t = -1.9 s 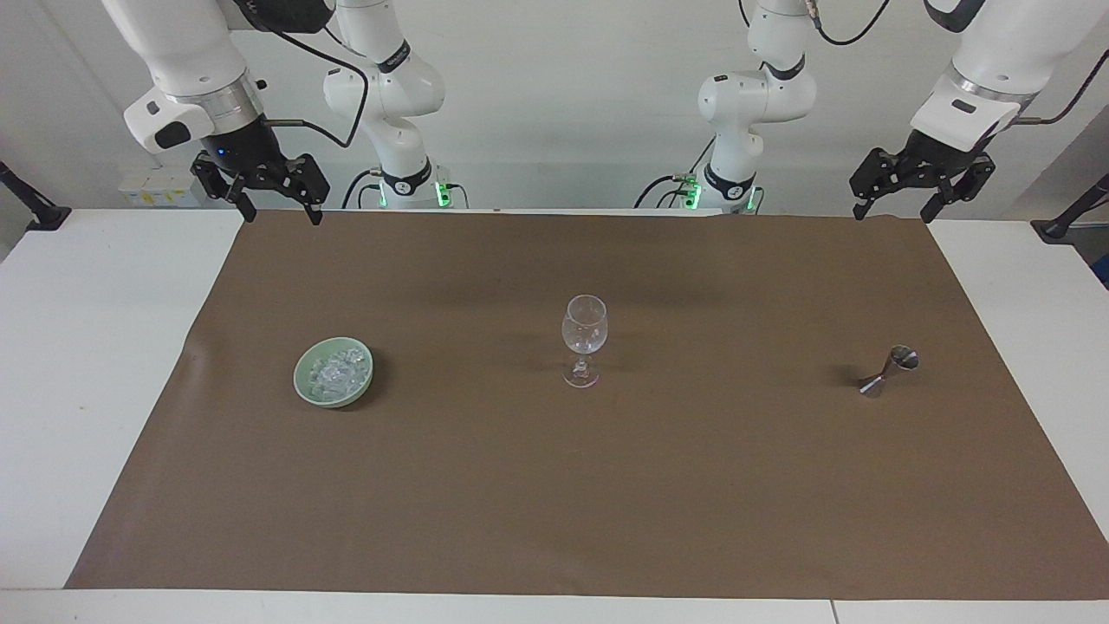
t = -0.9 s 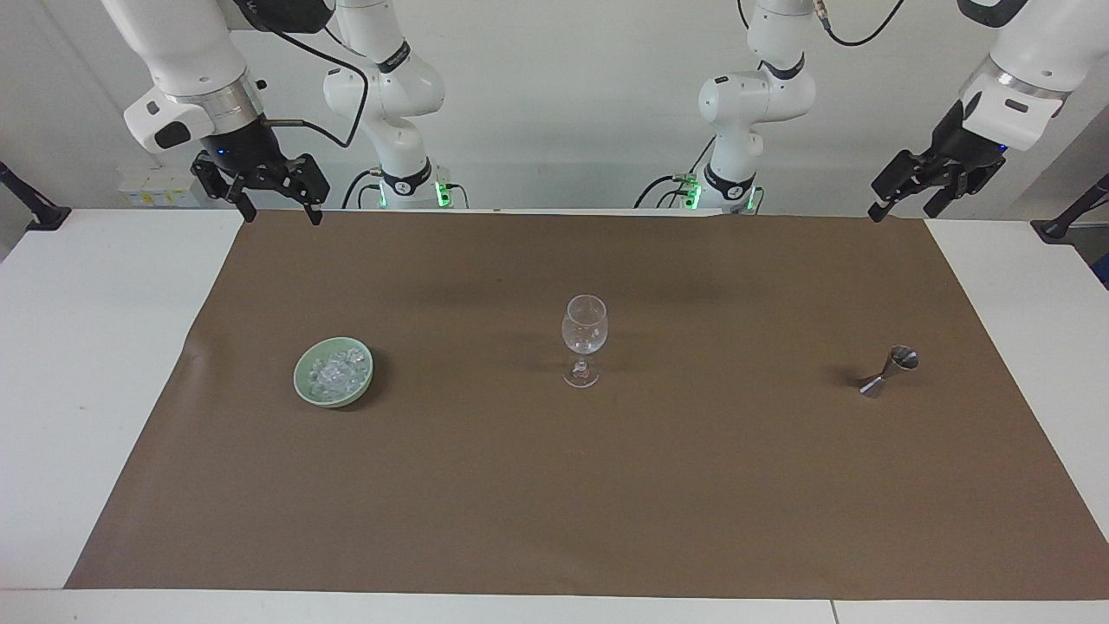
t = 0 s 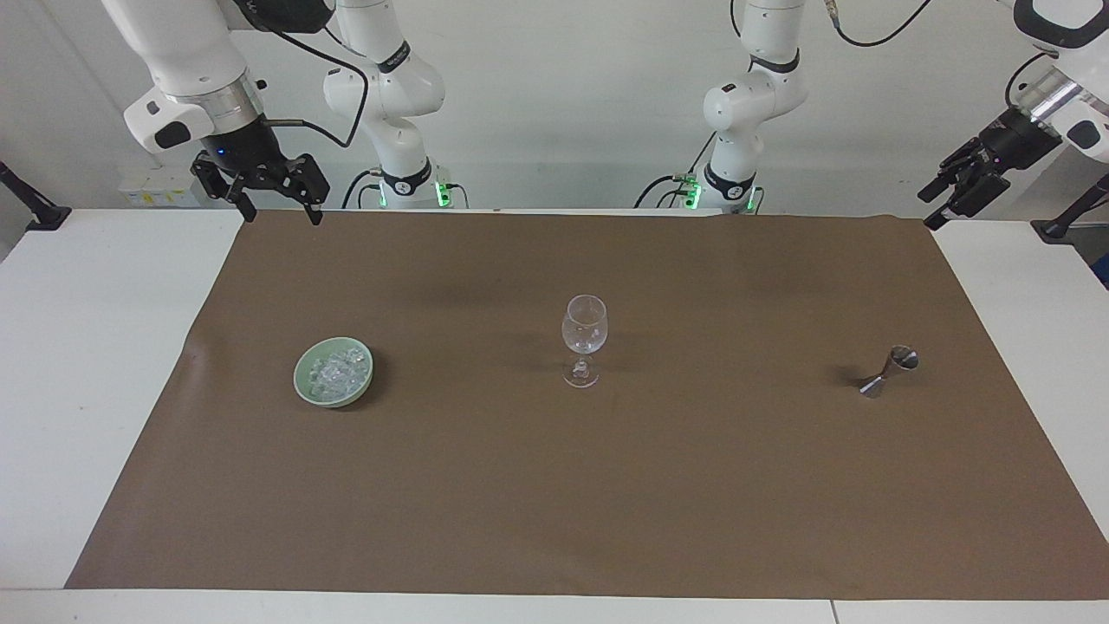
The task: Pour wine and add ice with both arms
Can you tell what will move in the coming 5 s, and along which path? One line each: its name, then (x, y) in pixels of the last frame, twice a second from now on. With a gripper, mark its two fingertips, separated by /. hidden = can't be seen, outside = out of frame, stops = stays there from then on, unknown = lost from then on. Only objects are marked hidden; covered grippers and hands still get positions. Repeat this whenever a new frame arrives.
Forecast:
robot's left gripper: (931, 226)/(924, 200) (962, 244)/(927, 216) (966, 276)/(923, 245) (959, 288)/(913, 258) (948, 294)/(902, 264) (949, 296)/(901, 268) (954, 312)/(904, 285) (951, 330)/(902, 304) (945, 341)/(897, 316) (922, 365)/(875, 340) (913, 379)/(866, 355)

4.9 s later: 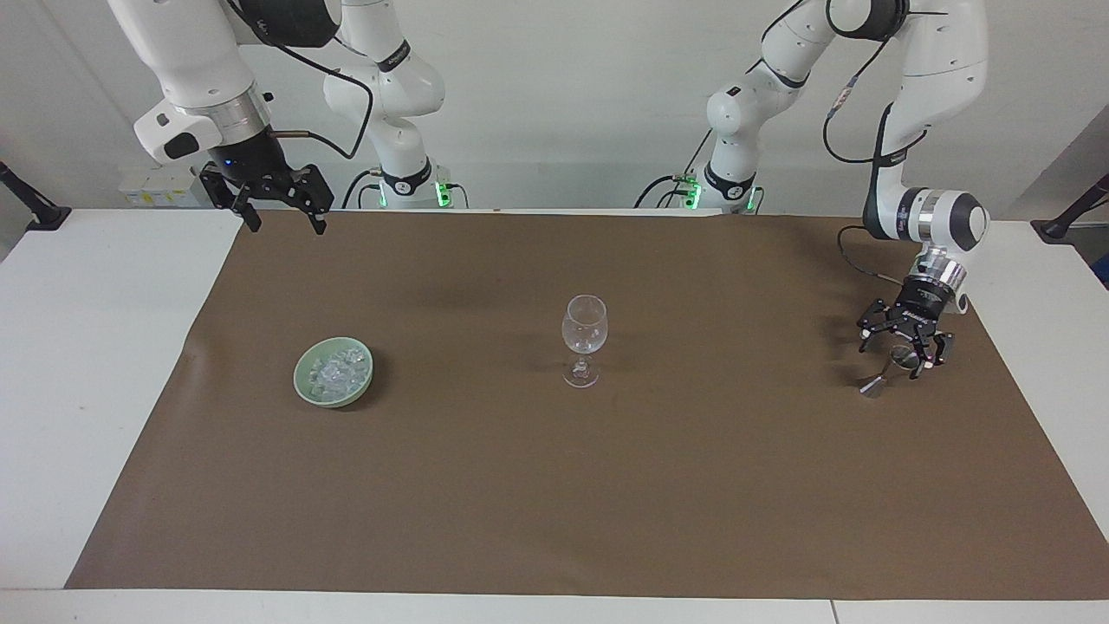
robot's left gripper: (912, 377)/(865, 353) (913, 382)/(866, 358) (914, 384)/(866, 361) (913, 385)/(866, 361) (913, 385)/(868, 363) (909, 386)/(870, 367) (904, 386)/(873, 371) (899, 387)/(873, 374) (895, 386)/(875, 376) stops

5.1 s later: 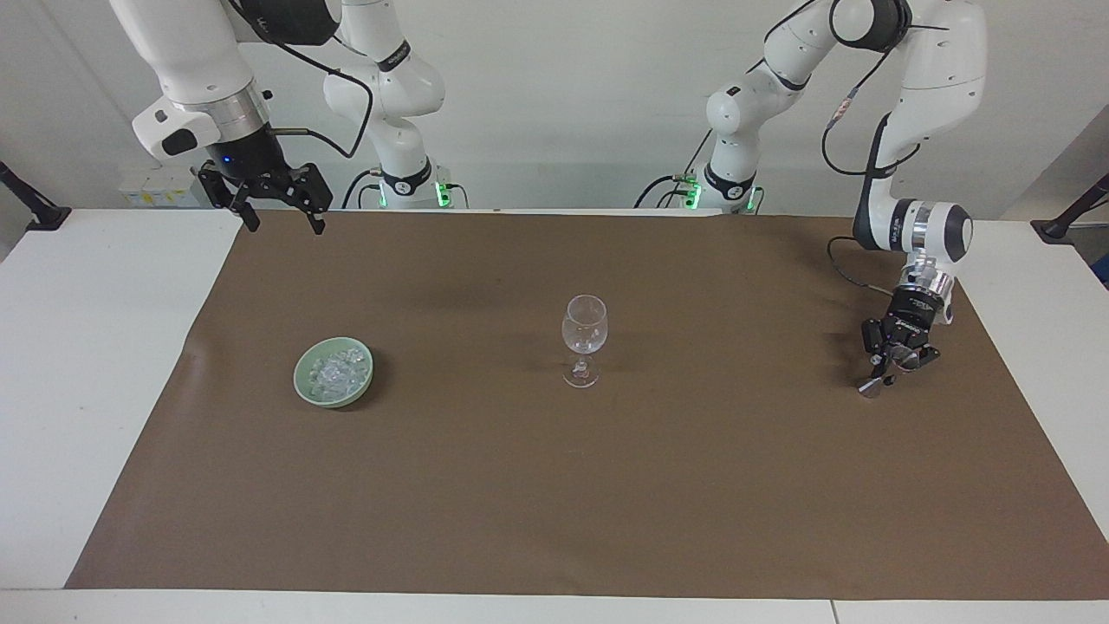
steel jigger: (889, 371) (888, 371) (879, 372) (824, 363) (746, 344) (679, 322) (657, 317) (641, 314) (635, 314) (631, 314) (626, 321)
robot's left gripper: (888, 384)/(877, 378) (892, 384)/(881, 378) (885, 387)/(872, 381) (835, 383)/(822, 378) (747, 361)/(734, 356) (688, 338)/(676, 333) (662, 331)/(652, 326) (647, 327)/(638, 323) (639, 326)/(632, 323) (635, 326)/(629, 323) (629, 332)/(624, 329)

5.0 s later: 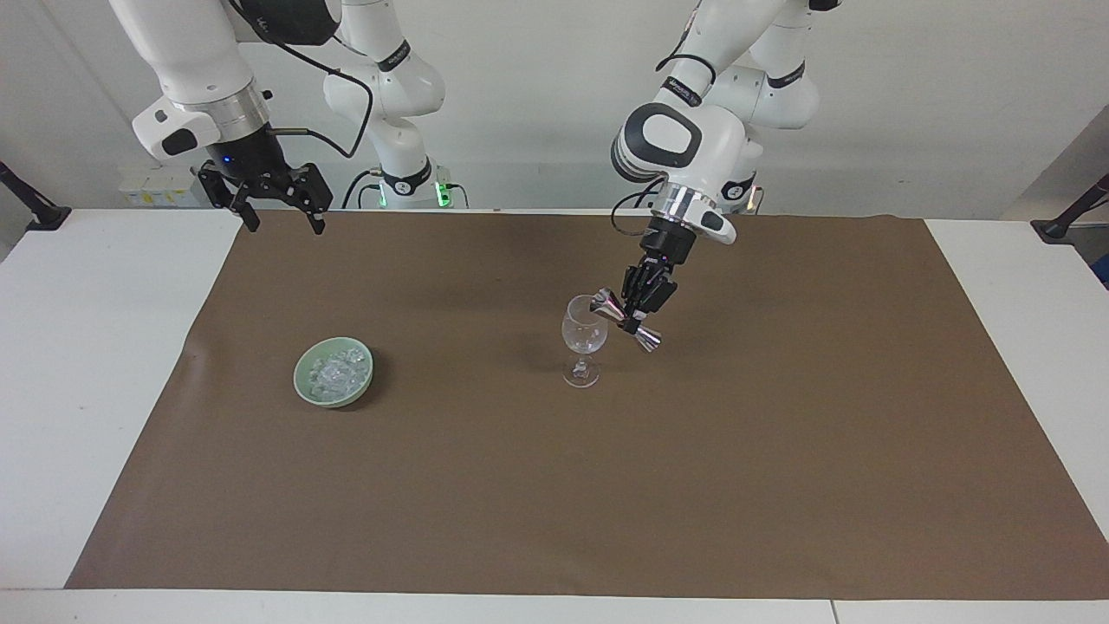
steel jigger: (626, 321) (626, 321) (629, 321) (628, 321) (629, 321) (626, 317) (622, 315) (621, 315) (626, 317) (669, 324) (746, 325)
robot's left gripper: (629, 332)/(624, 329) (629, 331)/(625, 329) (632, 331)/(629, 329) (629, 330)/(627, 329) (631, 331)/(630, 330) (630, 328)/(630, 328) (623, 325)/(626, 326) (622, 326)/(626, 327) (623, 326)/(627, 328) (670, 336)/(669, 337) (756, 340)/(750, 340)

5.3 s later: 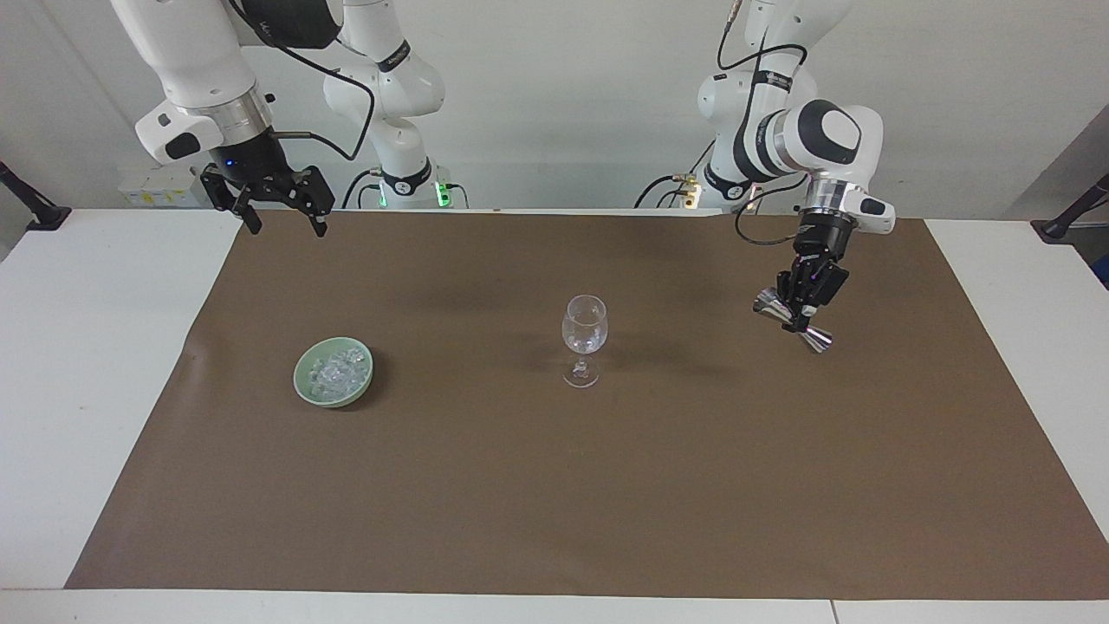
steel jigger: (792, 321) (836, 315) (872, 318) (882, 329) (888, 346) (889, 357) (885, 361) stops
robot's left gripper: (803, 330)/(794, 330) (847, 327)/(834, 327) (882, 332)/(868, 330) (887, 344)/(873, 341) (892, 362)/(879, 358) (894, 373)/(882, 369) (886, 375)/(875, 371) stops
robot's right gripper: (259, 230)/(320, 233) (262, 268)/(324, 266) (281, 324)/(340, 309) (298, 361)/(349, 336) (294, 381)/(341, 354) (305, 381)/(343, 358) (315, 378)/(342, 362) (316, 378)/(342, 365) (316, 382)/(342, 368) (319, 382)/(344, 369) (325, 380)/(338, 373)

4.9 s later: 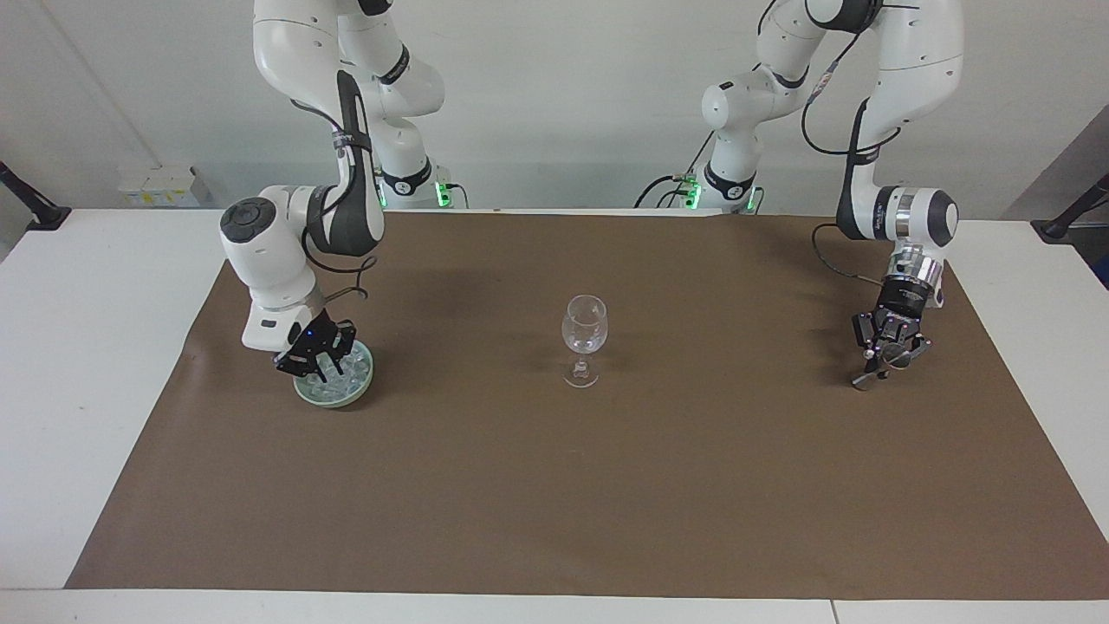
clear ice cube: (331, 369) (329, 371) (339, 359) (382, 335) (463, 308) (539, 295) (578, 298) (585, 303) (586, 319) (585, 334) (584, 340)
robot's left gripper: (882, 378)/(871, 373) (881, 379)/(869, 374) (882, 379)/(871, 375) (882, 379)/(871, 375) (882, 379)/(871, 375) (882, 379)/(871, 375) (882, 379)/(871, 375) (883, 380)/(869, 374) (886, 381)/(867, 373) (903, 380)/(856, 361) (913, 377)/(863, 357)
robot's right gripper: (325, 380)/(339, 373) (323, 380)/(336, 374) (324, 367)/(339, 362) (367, 339)/(383, 336) (461, 309)/(477, 308) (534, 303)/(550, 301) (575, 303)/(590, 301) (580, 307)/(595, 305) (573, 307)/(602, 304) (556, 304)/(611, 298) (465, 330)/(522, 333)

